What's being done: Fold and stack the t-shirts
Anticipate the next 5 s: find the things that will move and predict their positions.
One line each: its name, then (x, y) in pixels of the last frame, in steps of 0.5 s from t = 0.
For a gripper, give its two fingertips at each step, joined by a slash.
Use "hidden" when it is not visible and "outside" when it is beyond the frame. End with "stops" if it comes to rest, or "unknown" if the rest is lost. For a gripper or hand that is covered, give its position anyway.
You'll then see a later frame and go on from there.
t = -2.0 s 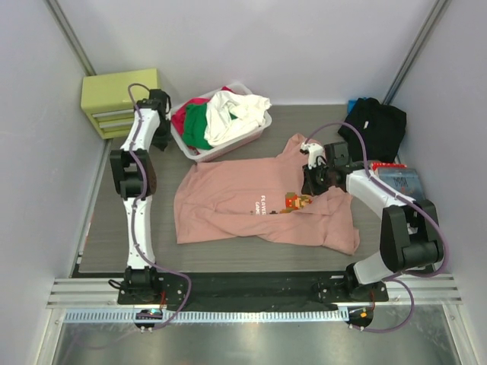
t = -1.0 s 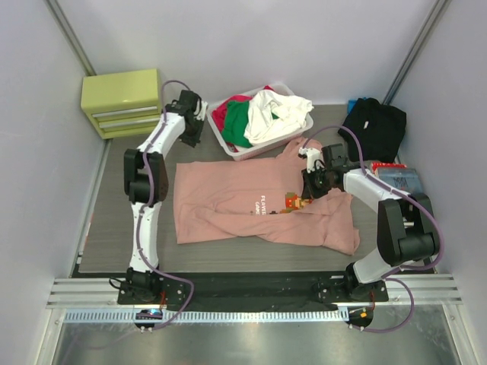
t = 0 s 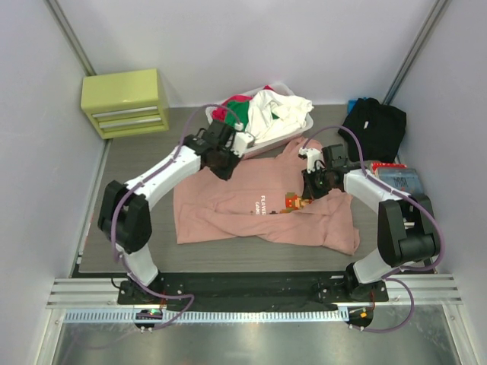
white laundry basket of clothes: (259, 122) (259, 122) (257, 116) (254, 112) stops
robot's left gripper: (230, 177)/(231, 177) (255, 164)/(255, 165) (238, 149)/(238, 149) (230, 154)/(230, 154) (213, 157)/(213, 157) (195, 192)/(195, 192) (196, 196)/(200, 198) (190, 198)/(195, 200) (186, 208)/(190, 210) (182, 205)/(186, 207) (185, 207)/(185, 207)
robot's right gripper: (303, 197)/(303, 197) (304, 197)/(304, 197) (304, 197)/(304, 197) (304, 197)/(304, 197) (316, 185)/(316, 185) (325, 196)/(338, 191) (321, 194)/(333, 189) (319, 196)/(331, 191) stops

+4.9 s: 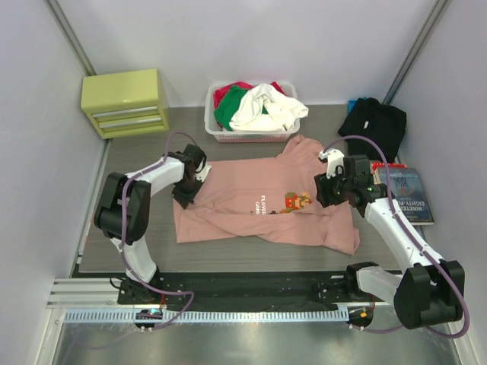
robot's left gripper: (185, 207)/(185, 207) (183, 204)/(183, 204) (177, 205)/(177, 205) (167, 209)/(176, 214) (159, 201)/(171, 206) (156, 193)/(169, 199) (157, 194)/(169, 200) (157, 197)/(169, 203) (157, 198)/(169, 203) (158, 199)/(170, 205) (165, 193)/(167, 194)
robot's right gripper: (317, 198)/(329, 193) (316, 198)/(329, 193) (315, 199)/(327, 194) (315, 199)/(327, 194) (314, 203)/(326, 197) (309, 206)/(320, 202) (312, 206)/(320, 203) (318, 199)/(318, 199) (322, 187)/(322, 187) (315, 180)/(326, 176) (337, 174)/(339, 174)

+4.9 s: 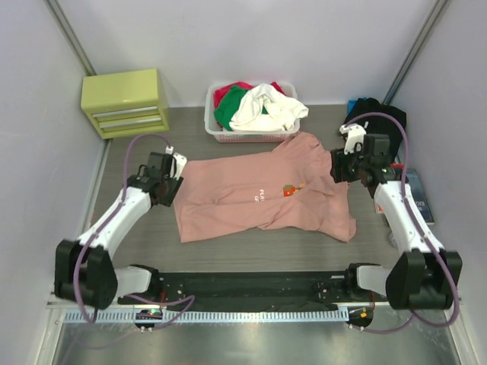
robot's left gripper: (154, 193)/(167, 199) (187, 215)/(187, 215) (200, 227)/(200, 227) (201, 226)/(201, 226) (185, 217)/(185, 217) (171, 213)/(171, 213) (161, 176)/(161, 176) (167, 160)/(167, 160) (176, 165)/(176, 165) (185, 176)/(185, 176) (186, 178)/(186, 178)
robot's right gripper: (331, 173)/(345, 169) (332, 199)/(332, 199) (330, 203)/(330, 203) (333, 207)/(333, 207) (351, 202)/(351, 202) (356, 197)/(356, 197) (348, 178)/(348, 178) (331, 162)/(331, 162) (323, 165)/(323, 165) (317, 169)/(317, 169) (315, 172)/(315, 172)

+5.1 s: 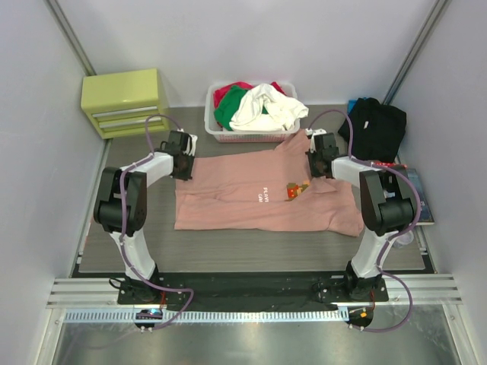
robot's left gripper: (186, 178)/(186, 178) (172, 168)/(172, 168) (179, 193)/(179, 193) (188, 203)/(188, 203) (192, 203)/(192, 203) (186, 207)/(186, 207) (190, 195)/(190, 195) (195, 202)/(195, 202) (190, 206)/(190, 206) (169, 180)/(169, 180) (188, 169)/(188, 169)
robot's right gripper: (315, 172)/(315, 172) (322, 168)/(322, 168) (327, 179)/(327, 179) (318, 195)/(318, 195) (313, 198)/(313, 198) (307, 203)/(307, 203) (308, 196)/(308, 196) (303, 191)/(303, 191) (290, 207)/(290, 207) (328, 173)/(328, 173) (320, 139)/(321, 139)

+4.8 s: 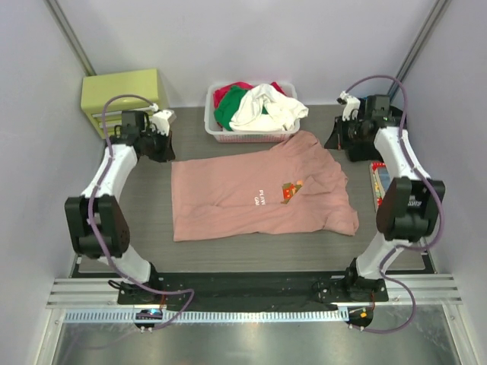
robot's left gripper: (176, 157)/(176, 157) (189, 172)/(190, 172) (191, 178)/(191, 178) (187, 181)/(191, 182) (175, 175)/(179, 176) (164, 163)/(169, 164) (161, 171)/(166, 172) (165, 177)/(169, 177) (165, 179)/(170, 179) stops
robot's right gripper: (325, 147)/(325, 147) (323, 140)/(327, 141) (314, 142)/(320, 144) (313, 142)/(319, 144) (312, 139)/(319, 141) (312, 139)/(318, 141) (345, 156)/(355, 158) (345, 186)/(352, 185) (332, 189)/(341, 190) (318, 181)/(327, 181) (323, 181)/(332, 181)

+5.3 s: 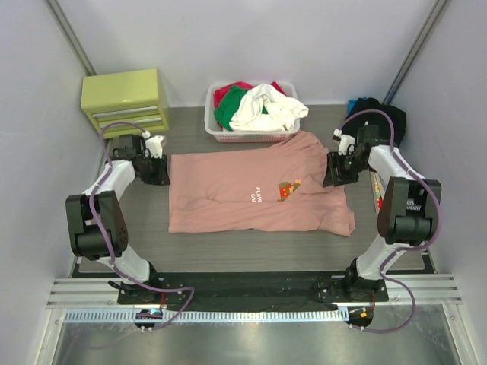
robot's left gripper: (165, 181)/(170, 182) (165, 182)/(170, 182) (165, 182)/(170, 183) (165, 182)/(170, 183) (167, 186)/(172, 186) (167, 187)/(173, 188) (176, 177)/(181, 178) (176, 186)/(181, 186) (175, 186)/(180, 186) (175, 191)/(181, 191) (176, 193)/(181, 194)
robot's right gripper: (323, 185)/(333, 185) (323, 196)/(333, 196) (322, 189)/(331, 190) (322, 178)/(332, 178) (317, 168)/(326, 169) (326, 142)/(340, 141) (315, 136)/(324, 139) (313, 133)/(321, 137) (315, 143)/(315, 143) (316, 152)/(316, 152) (319, 157)/(319, 157)

